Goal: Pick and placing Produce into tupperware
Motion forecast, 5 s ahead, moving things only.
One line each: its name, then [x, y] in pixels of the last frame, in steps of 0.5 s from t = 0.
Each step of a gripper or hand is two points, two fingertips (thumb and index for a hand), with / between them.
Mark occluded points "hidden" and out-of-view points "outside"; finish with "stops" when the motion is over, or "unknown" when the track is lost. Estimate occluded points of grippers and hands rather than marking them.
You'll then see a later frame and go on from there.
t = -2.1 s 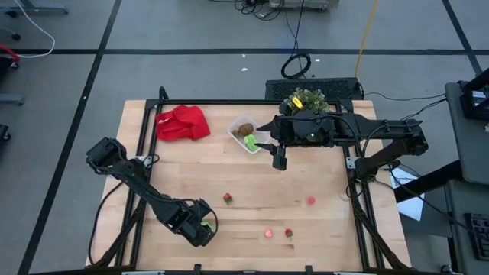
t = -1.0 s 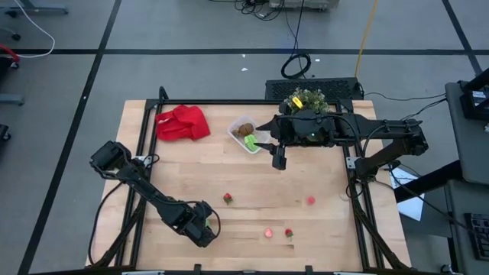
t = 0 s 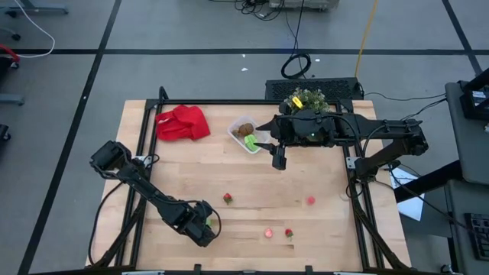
green toy vegetable: [206, 225] [206, 218] [210, 195] [219, 167] [228, 144] [236, 130] [248, 128] [255, 128] stops
robot's left gripper: [199, 222]/[206, 231] [199, 217]/[207, 226] [204, 193]/[211, 203] [215, 163]/[222, 173] [224, 143]/[231, 152] [231, 127]/[238, 135] [246, 127]/[251, 135] [251, 131]/[257, 138] stops
robot's right gripper: [254, 143]/[256, 130] [254, 143]/[256, 130] [254, 143]/[256, 130] [254, 143]/[255, 129] [249, 129]/[251, 114] [250, 114]/[254, 100] [251, 108]/[255, 94] stops

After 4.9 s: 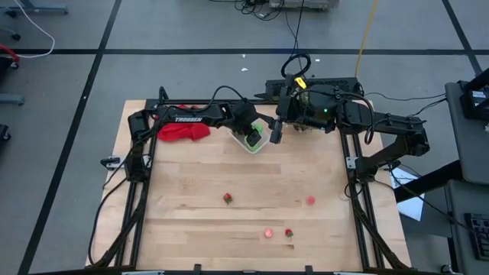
robot's left gripper: [253, 129]/[258, 136] [252, 130]/[258, 137] [251, 135]/[257, 143] [252, 132]/[260, 140] [248, 132]/[255, 141] [227, 129]/[234, 140] [204, 142]/[213, 154] [186, 155]/[196, 166] [176, 151]/[187, 161] [176, 148]/[187, 158] [176, 147]/[187, 158]
robot's right gripper: [251, 110]/[255, 96] [251, 110]/[255, 96] [251, 111]/[255, 96] [251, 112]/[255, 97] [252, 113]/[255, 99] [262, 109]/[266, 94] [265, 132]/[267, 118] [246, 168]/[245, 156] [228, 194]/[227, 182] [226, 201]/[226, 190] [226, 201]/[226, 190]

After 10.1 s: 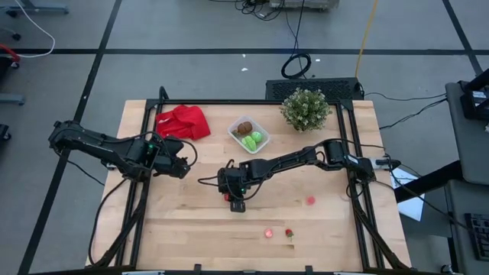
red strawberry with leaves: [228, 197] [226, 184] [231, 169] hidden [241, 128] [241, 129] [241, 130] [242, 131] [243, 132] [245, 132] [248, 132]
robot's right gripper: [229, 200]/[229, 194] [227, 187]/[227, 181] [239, 158]/[240, 152] [247, 137]/[249, 132] stops

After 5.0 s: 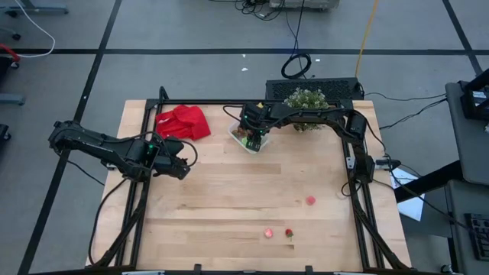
human hand: outside outside outside outside outside outside outside outside [107, 89]/[112, 95] [160, 83]/[158, 90] [222, 46]/[219, 53]
robot's left gripper: [177, 149]/[187, 159] [177, 149]/[188, 159] [179, 150]/[189, 161] [180, 153]/[189, 164] [180, 154]/[189, 165] [185, 157]/[195, 168] stops
robot's right gripper: [249, 138]/[252, 130] [257, 144]/[260, 136] [275, 171]/[278, 162] [306, 186]/[310, 176] [315, 199]/[318, 188] [315, 198]/[320, 188] [315, 206]/[319, 196] [311, 203]/[316, 194] stops

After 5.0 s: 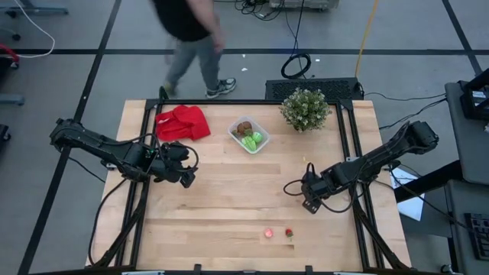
robot's right gripper: [310, 202]/[315, 195] [309, 203]/[314, 196] [309, 203]/[313, 197] [308, 203]/[311, 198] [300, 200]/[303, 196] [282, 182]/[284, 177] [259, 156]/[261, 150] [249, 135]/[251, 130] [250, 134]/[252, 129] [253, 141]/[255, 136] [251, 143]/[253, 138]

